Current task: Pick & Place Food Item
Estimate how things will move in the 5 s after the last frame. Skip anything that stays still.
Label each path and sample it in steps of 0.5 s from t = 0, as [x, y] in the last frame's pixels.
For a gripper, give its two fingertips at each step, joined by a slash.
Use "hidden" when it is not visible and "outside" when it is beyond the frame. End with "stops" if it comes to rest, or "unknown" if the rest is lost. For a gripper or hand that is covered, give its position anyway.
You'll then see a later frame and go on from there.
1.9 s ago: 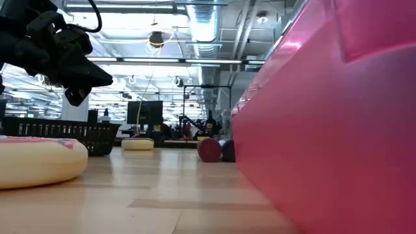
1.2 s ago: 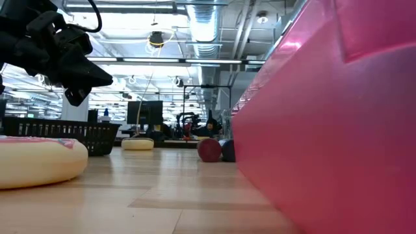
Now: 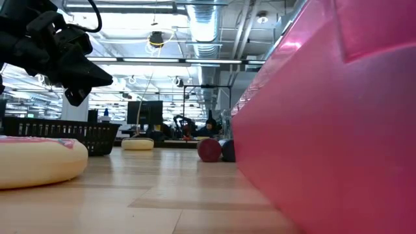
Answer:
robot's left gripper: [112, 82]/[112, 79] [122, 51]/[121, 48] [117, 7]/[116, 4] [118, 16]/[118, 13] [148, 13]/[149, 12] [117, 65]/[118, 65] [65, 55]/[72, 53] [138, 59]/[142, 55] [138, 76]/[135, 68] [144, 95]/[143, 94] [145, 117]/[143, 116]
robot's right gripper: [347, 42]/[337, 50] [346, 42]/[337, 50] [340, 3]/[333, 17] [337, 20]/[333, 31] [336, 22]/[332, 33] [337, 14]/[333, 25] outside/[339, 5] outside/[339, 5] outside outside outside

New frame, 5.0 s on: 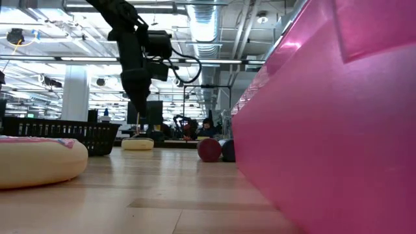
chocolate-frosted donut: [138, 144] [138, 144] [138, 144] [138, 144] [138, 144] [138, 144] [138, 142] [131, 124] [92, 90] [56, 79] [32, 107]
robot's left gripper: [145, 117]/[143, 116] [139, 128]/[134, 127] [142, 135]/[139, 136] [140, 135]/[137, 136] [139, 139]/[137, 140] [140, 142]/[138, 144] [140, 142]/[140, 143] [136, 121]/[134, 120] [96, 81]/[86, 76] [53, 74]/[35, 64] [30, 102]/[10, 93]

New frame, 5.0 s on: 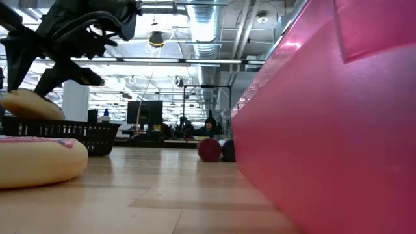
chocolate-frosted donut: [32, 107] [36, 109] [34, 107] [28, 110] [21, 115] [13, 120] [6, 124] stops
robot's left gripper: [30, 102]/[10, 93] [35, 103]/[14, 94] [30, 101]/[10, 92] [24, 109]/[3, 100] [23, 109]/[2, 100] [24, 110]/outside [57, 93]/[32, 81] [17, 35]/outside outside outside [14, 129]/outside

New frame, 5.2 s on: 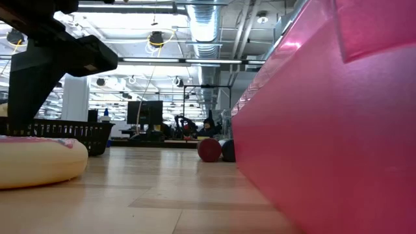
pink-frosted donut: [26, 162] [26, 163] [27, 163] [27, 162] [27, 161] [44, 118] [64, 69] [65, 75] [68, 96] [63, 105] [52, 112]
robot's left gripper: [15, 129]/outside [12, 143]/outside [11, 139]/outside [12, 152]/outside [0, 165]/outside [17, 121]/outside [83, 67]/[70, 58] [63, 71]/[49, 61] [66, 97]/[53, 87] [51, 104]/[37, 93] [46, 108]/[32, 97]

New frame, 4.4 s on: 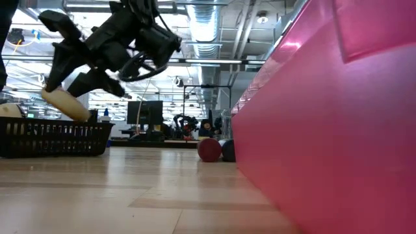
pink-frosted donut: [66, 104] [54, 111] [43, 118] [36, 122] stops
robot's left gripper: [59, 102]/[45, 91] [45, 107]/[31, 97] [50, 110]/[33, 97] [43, 117]/[22, 102] [54, 105]/[34, 91] [89, 95]/[77, 83] [195, 6]/outside outside outside outside outside
robot's right gripper: outside outside outside outside outside outside [327, 6]/[324, 20] [364, 64]/[369, 72] [371, 114]/[381, 116] [392, 134]/[398, 135] [397, 151]/[407, 154]

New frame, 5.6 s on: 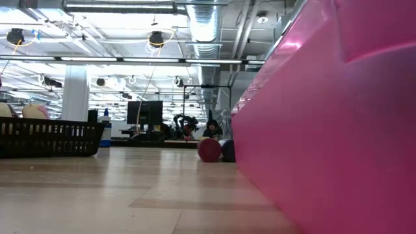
chocolate-topped pastry: hidden hidden hidden [250, 40] [235, 31] [231, 39] [224, 32] [217, 25] stops
robot's left gripper: outside outside outside [209, 5]/outside [205, 27]/[214, 11] [199, 23]/[208, 15] [198, 10]/[208, 9] [203, 10]/[213, 9] [208, 11]/[218, 9] [207, 13]/[217, 11] [206, 14]/[216, 13]
robot's right gripper: [384, 156]/[396, 158] [379, 155]/[386, 157] [313, 108]/[319, 113] [252, 40]/[257, 47] [236, 33]/[241, 39] [232, 40]/[238, 46] [223, 31]/[228, 37] [220, 25]/[225, 31] stops

